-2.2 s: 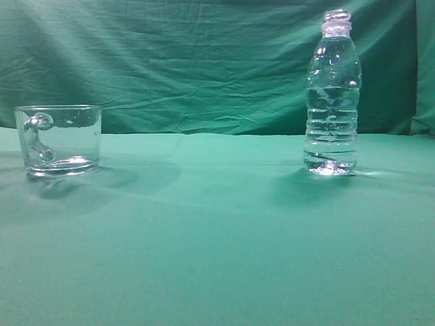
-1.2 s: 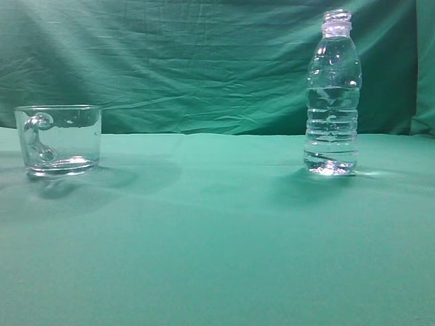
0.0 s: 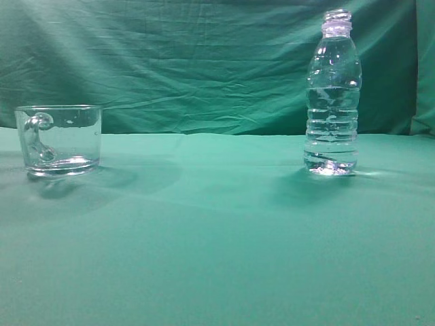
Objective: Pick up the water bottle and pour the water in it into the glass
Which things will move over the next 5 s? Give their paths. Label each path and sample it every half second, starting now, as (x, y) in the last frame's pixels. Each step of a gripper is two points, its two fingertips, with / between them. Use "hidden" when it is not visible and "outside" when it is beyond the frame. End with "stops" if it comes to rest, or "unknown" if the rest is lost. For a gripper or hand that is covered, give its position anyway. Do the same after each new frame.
clear plastic water bottle: (333, 95) (333, 95) (333, 95) (333, 95) (333, 95) (333, 95) (322, 69) (309, 39) (289, 13) (221, 19) (166, 46)
robot's right gripper: outside outside outside/(417, 6) (341, 58)/(390, 78) (307, 110)/(350, 125) (299, 109)/(334, 120) (302, 111)/(326, 118) (295, 96)/(317, 101) (268, 38)/(288, 36) (199, 49)/(214, 36) (163, 82)/(173, 65)

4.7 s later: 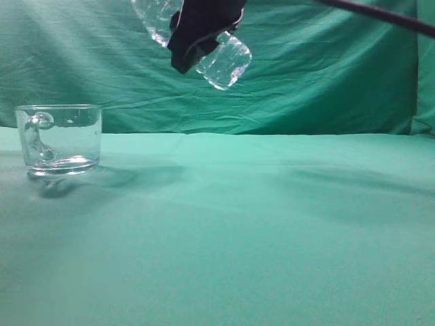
clear plastic water bottle: (184, 29) (153, 58) (150, 54) (151, 53) (152, 52) (154, 51) (156, 50) (146, 45) (170, 8) (283, 0) (377, 0)
robot's right gripper: (179, 63)/(192, 48) (159, 88)/(167, 71) (161, 82)/(163, 62) (163, 78)/(162, 58) (164, 75)/(162, 55) (168, 74)/(166, 54) (169, 74)/(167, 54) (151, 75)/(160, 59) (147, 33)/(168, 30) outside (363, 11)/(383, 17)

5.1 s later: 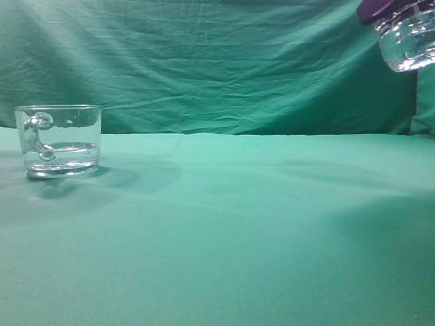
clear plastic water bottle: (390, 0) (374, 32) (366, 73) (361, 95) stops
robot's right gripper: (366, 9)/(385, 13) (338, 52)/(355, 57) (330, 117)/(345, 119) (329, 117)/(344, 118) (320, 106)/(354, 109) outside outside outside stops

